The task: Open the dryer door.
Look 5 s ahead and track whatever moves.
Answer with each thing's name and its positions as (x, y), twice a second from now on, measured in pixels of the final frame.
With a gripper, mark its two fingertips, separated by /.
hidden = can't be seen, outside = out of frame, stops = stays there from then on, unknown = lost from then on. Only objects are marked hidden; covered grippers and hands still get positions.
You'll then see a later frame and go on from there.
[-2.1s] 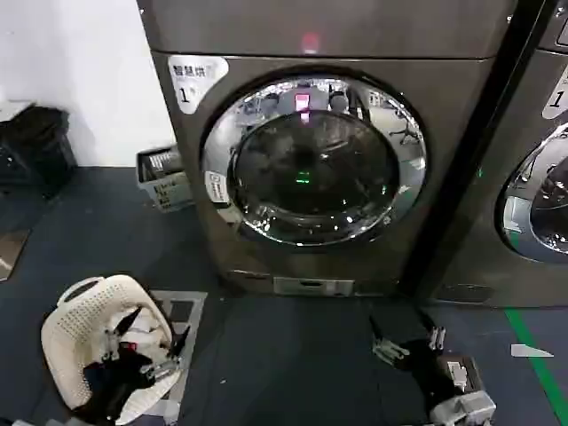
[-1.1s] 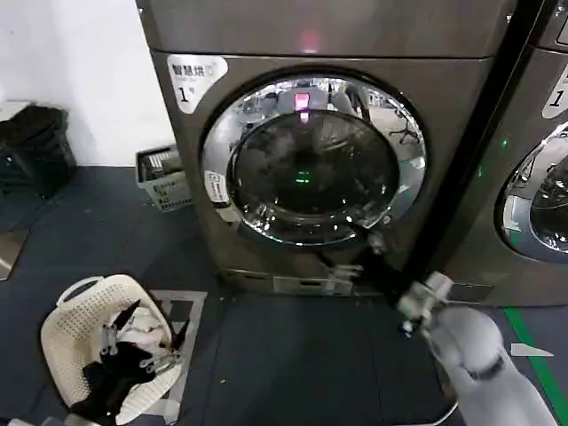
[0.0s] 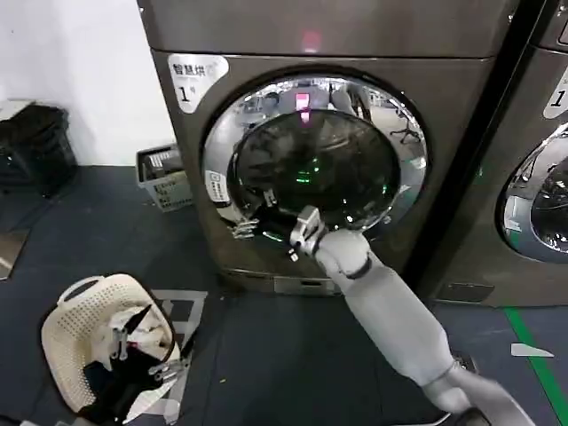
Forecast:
round chrome-rimmed glass dryer door: (313, 162) (313, 164) (313, 165) (313, 173) (313, 185) (317, 201) (327, 218) (346, 237) (362, 249) (421, 268) (500, 269)
left gripper: (151, 304)/(198, 328) (155, 306)/(200, 331) (159, 308)/(201, 333) (154, 304)/(197, 327) (144, 290)/(183, 312) (134, 262)/(170, 281) (145, 230)/(175, 248) (219, 225)/(244, 255) (283, 241)/(304, 277) (345, 269)/(359, 317) (401, 293)/(420, 349)
right gripper: (218, 217)/(248, 187) (209, 219)/(240, 188) (199, 221)/(232, 188) (206, 244)/(233, 204) (218, 279)/(236, 230) (238, 320)/(249, 260) (269, 370)/(277, 301) (338, 367)/(343, 296) (399, 323)/(415, 270) outside outside

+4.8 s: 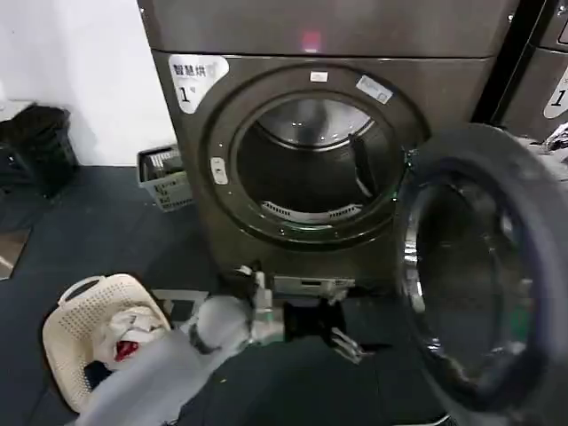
round chrome-rimmed glass dryer door: (485, 275) (524, 261) (529, 255) (532, 244) (534, 225) stops
left gripper: (376, 289)/(392, 346) (439, 297)/(462, 353) (489, 273)/(513, 329) (509, 265)/(533, 319) (470, 248)/(490, 295) (487, 258)/(507, 312) (504, 269)/(524, 330) (455, 280)/(467, 341) (309, 278)/(312, 329) (181, 282)/(172, 327) (123, 304)/(108, 348)

